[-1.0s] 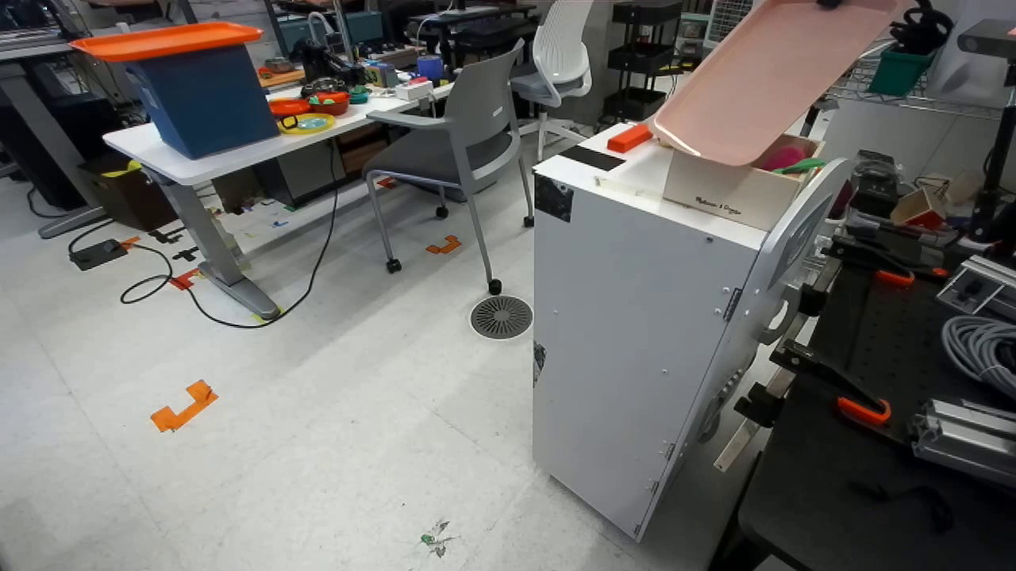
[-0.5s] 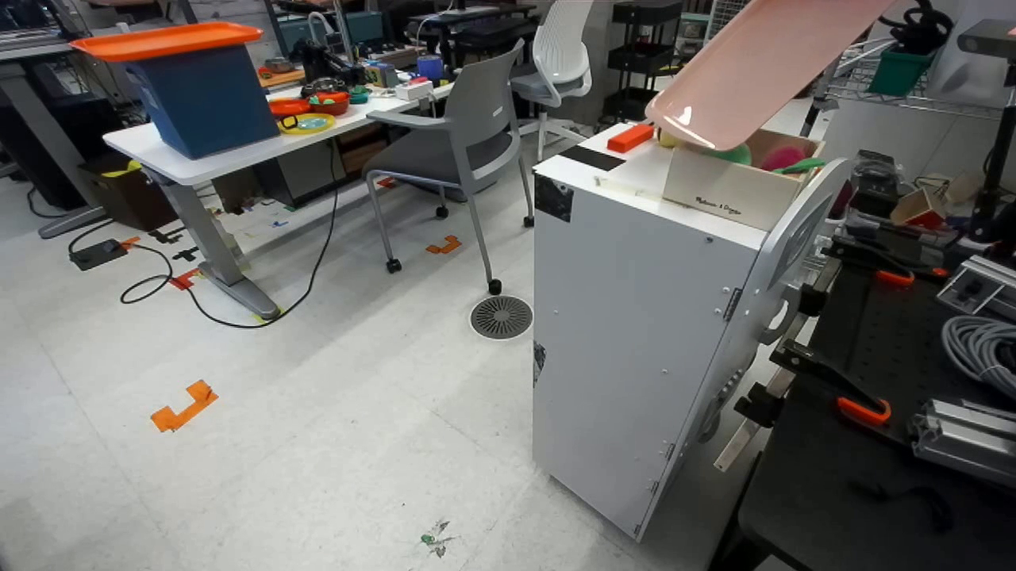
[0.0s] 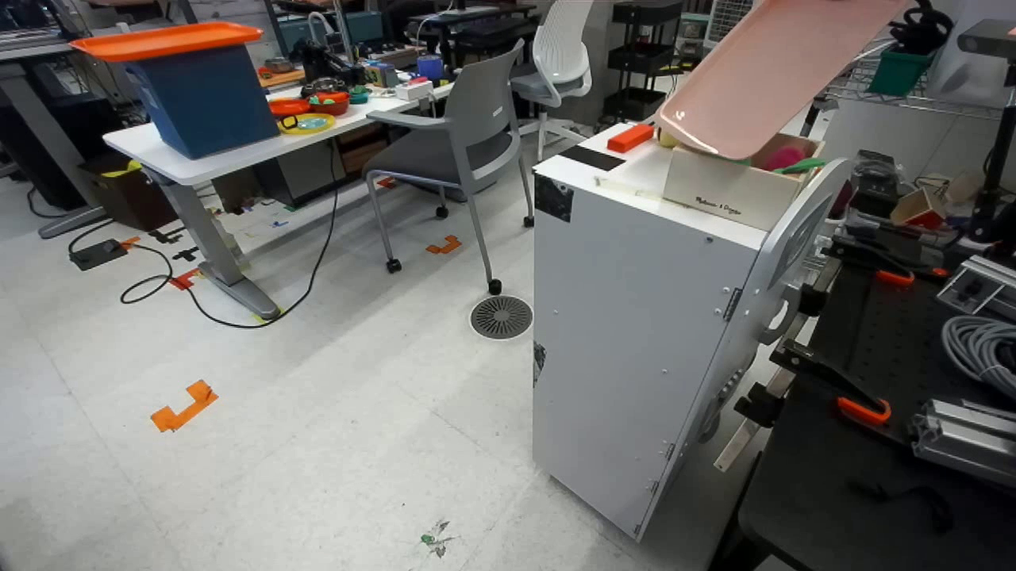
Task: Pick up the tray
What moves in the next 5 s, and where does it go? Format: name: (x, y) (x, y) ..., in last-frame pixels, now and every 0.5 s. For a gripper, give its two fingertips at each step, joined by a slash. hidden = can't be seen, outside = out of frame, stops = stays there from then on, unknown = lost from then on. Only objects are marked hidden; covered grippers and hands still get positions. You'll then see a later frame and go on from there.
pink tray: (776, 57) (801, 70) (805, 69) (810, 40) (806, 27) (799, 19) (791, 9) (784, 9) (782, 27) (785, 53) (791, 77)
gripper: outside (853, 5)/(849, 5) outside outside outside outside outside outside outside outside (849, 17)/(846, 15)

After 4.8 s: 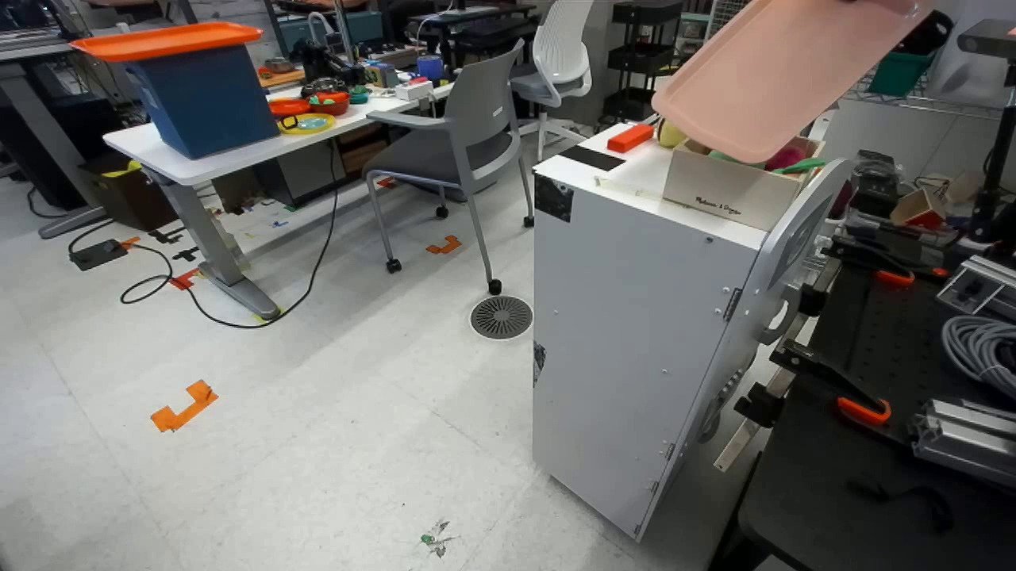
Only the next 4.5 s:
pink tray: (787, 68) (795, 89) (792, 103) (786, 114) (780, 122) (773, 128) stops
gripper: outside (851, 40)/(848, 39) (846, 69)/(843, 68) (835, 85)/(832, 85) (834, 92)/(824, 89) (845, 89)/(818, 83) (852, 77)/(816, 70) (876, 46)/(837, 40) (889, 30)/(854, 23) (889, 32)/(855, 25)

